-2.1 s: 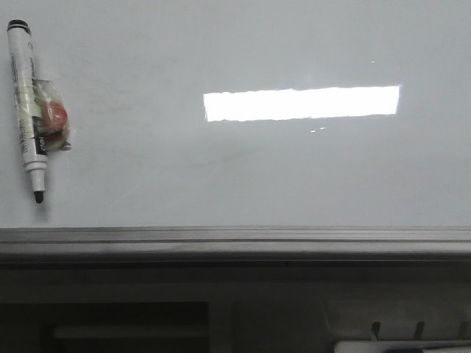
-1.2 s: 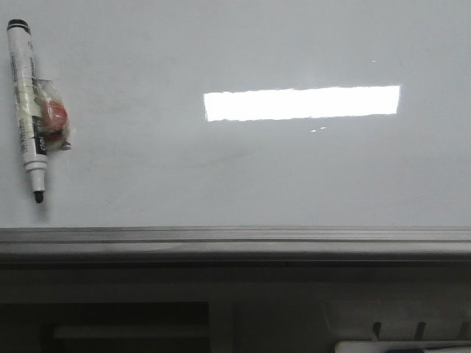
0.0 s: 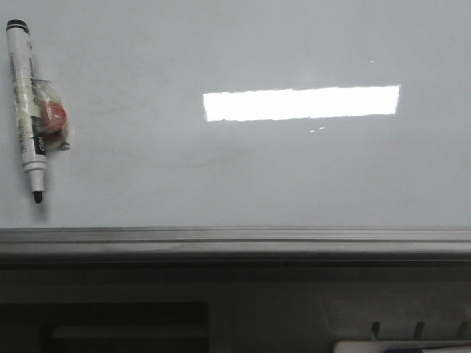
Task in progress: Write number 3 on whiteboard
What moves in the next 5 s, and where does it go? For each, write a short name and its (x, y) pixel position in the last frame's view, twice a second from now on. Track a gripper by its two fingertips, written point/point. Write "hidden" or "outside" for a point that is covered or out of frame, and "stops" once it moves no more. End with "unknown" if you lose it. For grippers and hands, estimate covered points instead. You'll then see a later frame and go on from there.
white marker with taped red magnet: (32, 110) (32, 110) (32, 110) (34, 110) (36, 110) (57, 105) (83, 98) (135, 53) (173, 35) (175, 49) (165, 45)
left gripper: outside outside outside outside (82, 138)/(33, 147) (79, 156)/(40, 155) (76, 178)/(48, 164) (105, 151)/(84, 122) (130, 134)/(112, 94) (128, 147)/(112, 107) (125, 154)/(110, 115)

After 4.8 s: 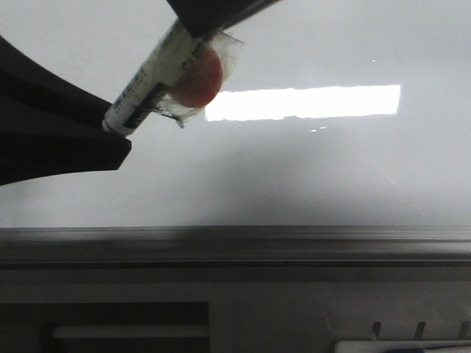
white marker with taped red magnet: (175, 59) (153, 27) hidden (197, 4) (234, 7) (226, 49) (217, 92) (208, 108) (200, 35) (163, 38) (129, 31)
left gripper: (125, 154)/(110, 115) outside outside outside outside outside outside outside outside (107, 109)/(88, 51) (126, 105)/(90, 50)
right gripper: (184, 24)/(206, 22) outside outside outside outside outside outside (204, 80)/(226, 79) outside outside outside

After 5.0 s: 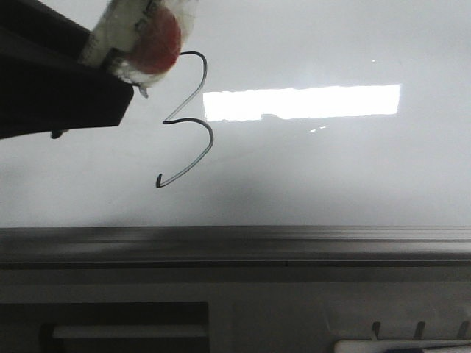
white marker with taped red magnet: (128, 31) (129, 23) (89, 43) (10, 43) (20, 73) (28, 97) stops
left gripper: (127, 105)/(90, 50) (125, 97)/(86, 49) (94, 110)/(60, 81) (24, 91)/(0, 79) (38, 117)/(6, 109) (49, 135)/(11, 132) (51, 123)/(11, 131) (52, 111)/(10, 130) outside outside outside

